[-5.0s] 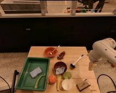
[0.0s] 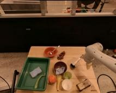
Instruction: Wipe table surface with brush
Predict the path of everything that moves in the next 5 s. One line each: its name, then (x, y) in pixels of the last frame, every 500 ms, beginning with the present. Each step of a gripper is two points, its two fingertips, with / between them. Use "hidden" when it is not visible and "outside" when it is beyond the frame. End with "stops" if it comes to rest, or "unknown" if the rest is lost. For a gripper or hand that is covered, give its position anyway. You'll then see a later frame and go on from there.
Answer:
robot gripper: (81, 58)/(88, 69) (80, 58)/(87, 69) (79, 57)/(86, 68) (77, 56)/(85, 66) (76, 55)/(84, 65) (76, 55)/(83, 65) (76, 56)/(83, 65) (76, 55)/(83, 65) (76, 55)/(83, 65) (76, 56)/(82, 66) (78, 61)/(79, 64)

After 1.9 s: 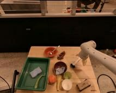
white dish brush with black bristles: (76, 62) (76, 62) (76, 62) (76, 62) (76, 62) (76, 62) (77, 63) (78, 63) (78, 64) (78, 65) (78, 66)
robot gripper: (76, 55)/(84, 65) (76, 55)/(83, 65) (76, 56)/(83, 65) (76, 56)/(83, 65) (76, 55)/(83, 65) (76, 56)/(82, 66) (78, 60)/(80, 64) (78, 62)/(79, 64) (78, 63)/(79, 65) (78, 64)/(79, 66) (78, 65)/(79, 67)

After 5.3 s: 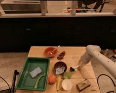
white dish brush with black bristles: (78, 66) (78, 67) (79, 66) (79, 65) (81, 64) (82, 64) (81, 63) (79, 64) (78, 65) (82, 64) (82, 64)
robot gripper: (78, 65)/(79, 67) (78, 66)/(79, 68) (79, 65)/(80, 67) (80, 64)/(81, 66) (82, 63)/(82, 65) (83, 62)/(84, 64) (83, 61)/(84, 64) (81, 62)/(82, 64) (80, 62)/(81, 64) (84, 62)/(85, 64) (84, 62)/(85, 64)

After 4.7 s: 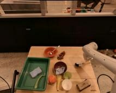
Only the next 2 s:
white dish brush with black bristles: (83, 63) (81, 64) (80, 65) (79, 64) (81, 62)
robot gripper: (85, 61)/(86, 63) (83, 62)/(84, 64) (82, 63)/(83, 65) (81, 62)/(83, 64) (83, 60)/(84, 62)

